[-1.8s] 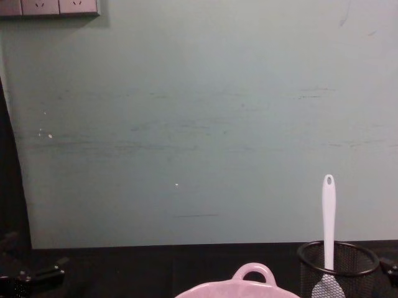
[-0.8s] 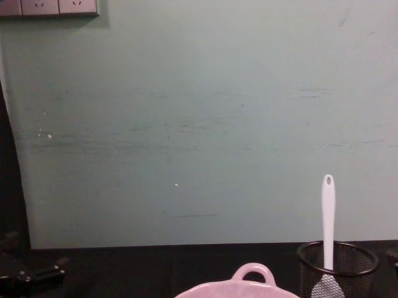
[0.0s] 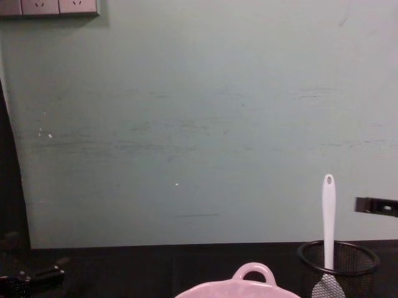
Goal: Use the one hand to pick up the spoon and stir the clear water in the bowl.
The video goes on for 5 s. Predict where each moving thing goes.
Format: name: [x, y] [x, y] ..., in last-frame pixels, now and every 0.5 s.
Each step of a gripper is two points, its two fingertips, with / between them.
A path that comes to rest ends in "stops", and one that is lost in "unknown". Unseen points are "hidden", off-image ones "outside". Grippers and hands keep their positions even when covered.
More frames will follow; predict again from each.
white silicone spatula: [328, 250] [328, 250] [328, 250] [328, 250] [328, 250] [329, 249] [330, 220] [332, 184] [333, 169] [333, 169] [296, 162]
robot's right gripper: [361, 205]/outside [325, 191]/[355, 213] [311, 180]/[337, 202] [306, 181]/[331, 203] [310, 184]/[326, 198] [322, 190]/[326, 193] [326, 179]/[330, 179] [328, 116]/[332, 117] [328, 100]/[333, 100] [328, 101]/[333, 102] [293, 88]/[298, 88]

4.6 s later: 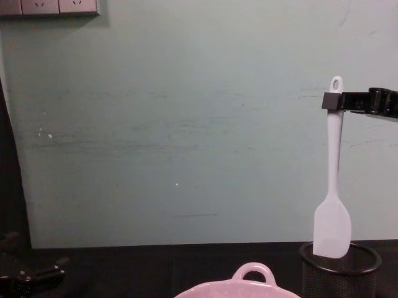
white silicone spatula: [333, 169] [286, 160] [254, 210] [224, 251] [218, 252] [250, 241] [229, 252] [211, 254] [218, 258] [224, 262] [228, 264]
robot's right gripper: [328, 101]/[333, 102] [278, 88]/[282, 88] [224, 147]/[230, 144] [210, 186]/[216, 183] [201, 187]/[207, 185] [244, 176]/[251, 174] [216, 184]/[222, 182] [206, 186]/[212, 185] [252, 174]/[258, 173] [230, 189]/[237, 187] [197, 189]/[204, 188]

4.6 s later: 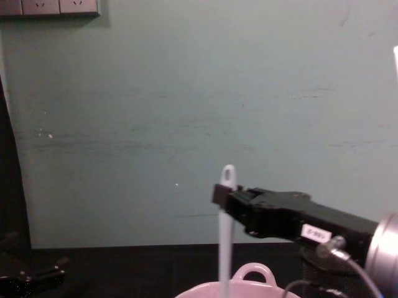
white silicone spatula: [225, 263] [229, 264] [233, 264] [237, 264] [213, 261] [208, 262] [215, 265] [222, 269] [211, 263] [221, 251] [239, 243]
robot's right gripper: [219, 192]/[226, 190] [200, 188]/[206, 187] [245, 178]/[252, 176] [226, 196]/[232, 194] [189, 197]/[196, 195] [216, 186]/[222, 185] [249, 184]/[256, 183] [209, 206]/[216, 203] [182, 196]/[189, 194] [198, 187]/[204, 185] [231, 181]/[237, 179]

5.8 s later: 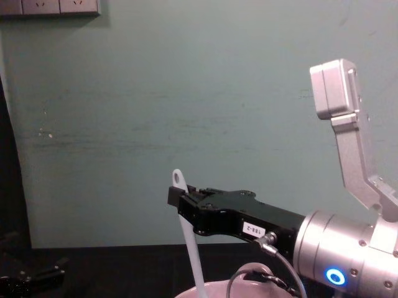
white silicone spatula: [195, 259] [231, 240] [218, 253] [196, 258] [192, 257] [194, 258] [213, 244] [257, 204] [300, 172] [331, 175] [344, 211]
robot's right gripper: [173, 193]/[180, 191] [210, 176]/[216, 174] [199, 188]/[205, 186] [163, 193]/[169, 191] [201, 180]/[207, 178] [209, 187]/[215, 185] [165, 191]/[172, 189] [204, 143]/[210, 142] [293, 98]/[298, 98] [329, 101]/[335, 101] [342, 143]/[347, 145]

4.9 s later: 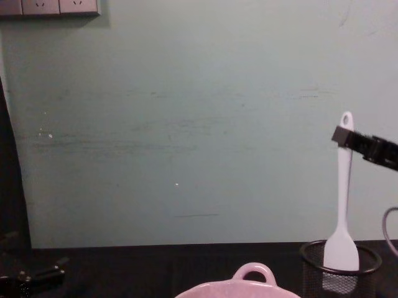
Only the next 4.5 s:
white silicone spatula: [343, 204] [347, 233] [348, 244] [351, 249] [354, 253] stops
robot's right gripper: [338, 133]/[343, 134] [349, 173]/[353, 175] [355, 182]/[359, 185] [358, 186]/[364, 191] [357, 192]/[375, 207] [388, 207]/outside outside outside stops

